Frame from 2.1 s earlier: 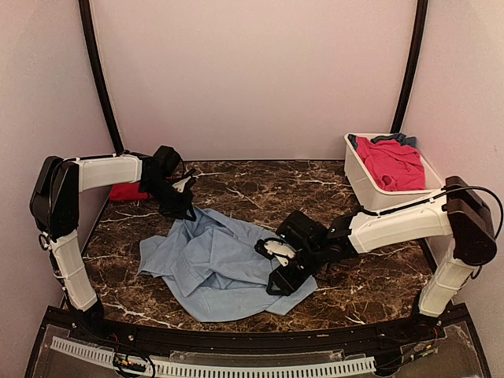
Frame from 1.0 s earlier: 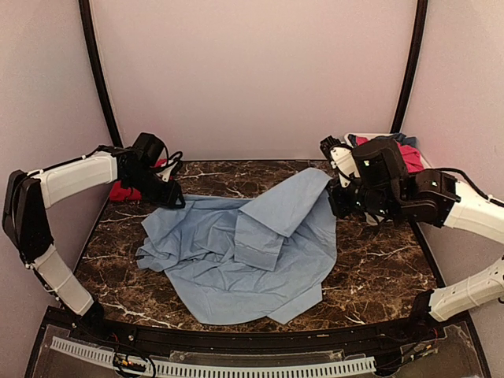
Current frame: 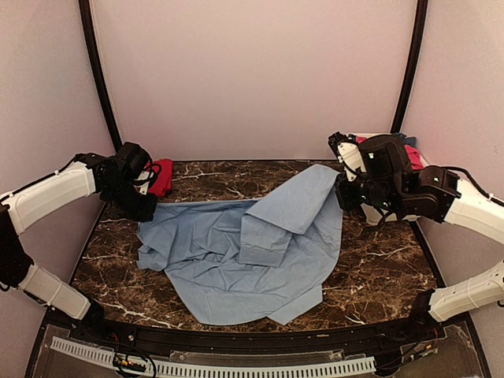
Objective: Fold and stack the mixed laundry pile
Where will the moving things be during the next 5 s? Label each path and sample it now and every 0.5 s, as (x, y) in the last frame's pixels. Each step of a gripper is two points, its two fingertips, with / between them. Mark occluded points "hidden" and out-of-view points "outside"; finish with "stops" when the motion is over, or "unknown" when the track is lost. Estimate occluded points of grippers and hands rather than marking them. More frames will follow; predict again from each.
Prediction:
light blue long-sleeved shirt: (246, 248) (245, 171) (244, 146) (234, 165) (254, 213) (245, 222) (243, 229) stops
robot's left gripper: (151, 218)/(151, 218) (137, 118)/(137, 118) (96, 76)/(97, 76) (90, 60)/(90, 60) (163, 137)/(164, 137) (179, 158)/(182, 159) (158, 157)/(176, 157) (180, 238)/(189, 241) (186, 280)/(197, 284) (196, 281)/(212, 288) (201, 277)/(219, 287)
robot's right gripper: (335, 179)/(336, 178) (354, 80)/(355, 80) (388, 27)/(389, 27) (400, 16)/(401, 16) (350, 100)/(351, 100) (296, 130)/(300, 127) (301, 144)/(325, 130) (295, 193)/(314, 185) (289, 209)/(307, 202) (290, 215)/(308, 209) (291, 217)/(309, 211)

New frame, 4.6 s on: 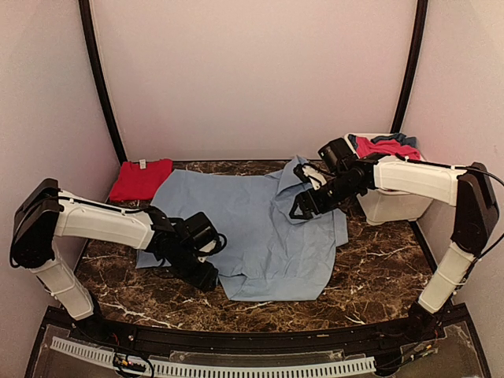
robot's left gripper: (196, 280)/(214, 288) (205, 277)/(218, 284) (218, 302)/(218, 302) (192, 290)/(199, 293) (194, 276)/(208, 281) (200, 273)/(212, 278) (213, 272)/(213, 273) (200, 294)/(200, 294) (190, 269)/(190, 269) (221, 228)/(221, 228) (231, 212)/(231, 212)
robot's right gripper: (291, 216)/(309, 210) (292, 217)/(309, 212) (293, 219)/(311, 213) (292, 219)/(310, 214) (292, 220)/(310, 214) (292, 220)/(309, 215) (292, 221)/(309, 215) (290, 227)/(307, 222) (289, 229)/(305, 225) (291, 229)/(306, 223) (292, 195)/(308, 190)

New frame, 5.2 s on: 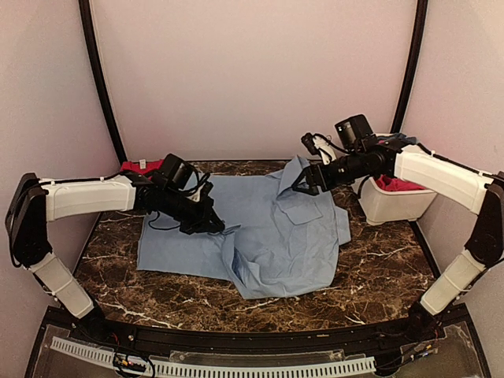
robot's left gripper: (223, 227)/(223, 227) (202, 229)/(208, 225) (180, 216)/(197, 207) (195, 225)/(212, 219) (214, 219)/(231, 217) (219, 225)/(220, 225) (201, 205)/(201, 205) (204, 212)/(204, 212) (207, 177)/(208, 177) (201, 167)/(201, 167) (218, 246)/(218, 246)
robot's right gripper: (292, 188)/(308, 183) (278, 237)/(293, 226) (261, 292)/(275, 273) (267, 289)/(279, 277) (272, 274)/(284, 264) (275, 266)/(286, 258) (271, 240)/(278, 236) (258, 230)/(271, 217) (237, 283)/(252, 266) (267, 246)/(268, 245) (293, 228)/(293, 227)

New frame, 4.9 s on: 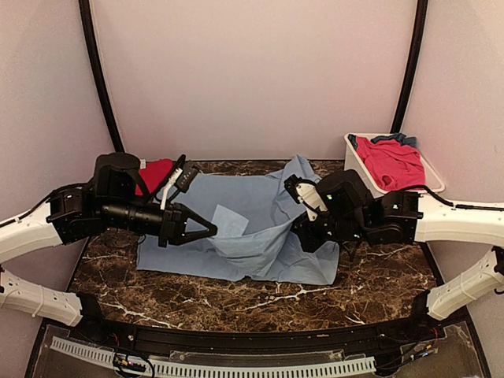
robot's left gripper: (215, 231)/(216, 231) (192, 252)/(205, 262) (135, 251)/(150, 242) (138, 271)/(149, 260) (142, 269)/(151, 259) (142, 279)/(150, 269) (144, 274)/(144, 274) (134, 265)/(134, 264) (141, 234)/(141, 234) (147, 228)/(147, 228) (149, 227)/(151, 225)
robot's right gripper: (290, 226)/(290, 225) (314, 245)/(314, 245) (321, 247)/(322, 246) (332, 236)/(332, 236) (330, 239)/(330, 239) (328, 241)/(329, 240) (328, 243)/(329, 243) (333, 244)/(333, 243) (311, 201)/(312, 201) (298, 175)/(298, 175) (285, 182)/(292, 177)

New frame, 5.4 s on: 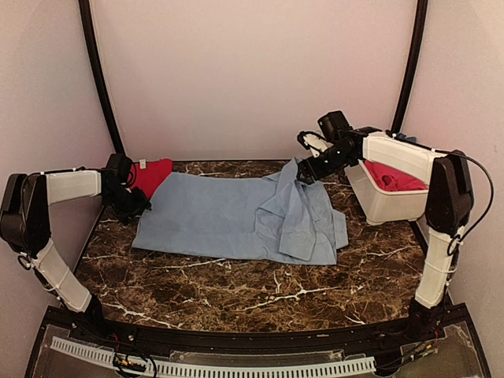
robot's left gripper: (137, 220)/(151, 209) (130, 238)/(148, 223) (126, 247)/(144, 231) (133, 249)/(144, 237) (132, 243)/(133, 243) (126, 257)/(134, 248) (126, 223)/(144, 207) (130, 227)/(149, 212) (130, 227)/(150, 211) (136, 216)/(158, 200) (147, 207)/(167, 193)
robot's right gripper: (297, 179)/(315, 170) (320, 226)/(336, 226) (326, 250)/(343, 252) (324, 255)/(332, 257) (339, 248)/(340, 248) (340, 256)/(353, 259) (309, 225)/(328, 226) (287, 255)/(313, 245) (301, 238)/(302, 238) (278, 156)/(279, 156) (242, 158)/(243, 159)

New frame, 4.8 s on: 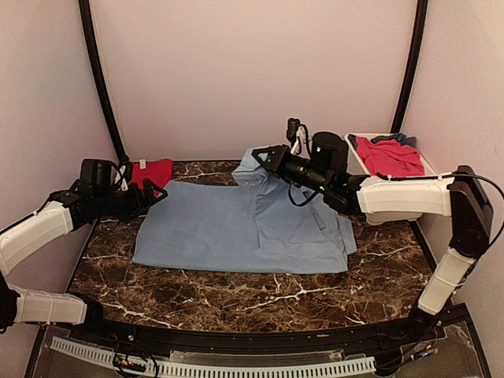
robot's left gripper: (147, 208)/(166, 194) (149, 209)/(168, 196) (171, 228)/(190, 218) (218, 240)/(231, 239) (253, 262)/(253, 262) (252, 279)/(262, 296) (218, 273)/(234, 278) (240, 288)/(251, 288) (246, 285)/(246, 285) (202, 236)/(202, 236) (170, 236)/(170, 236)
robot's right gripper: (252, 153)/(253, 154) (234, 232)/(242, 238) (263, 239)/(280, 241) (306, 218)/(325, 222) (321, 210)/(340, 213) (297, 206)/(316, 204) (279, 223)/(294, 221) (277, 238)/(292, 236) (279, 228)/(295, 226) (293, 211)/(310, 210) (298, 218)/(315, 216)

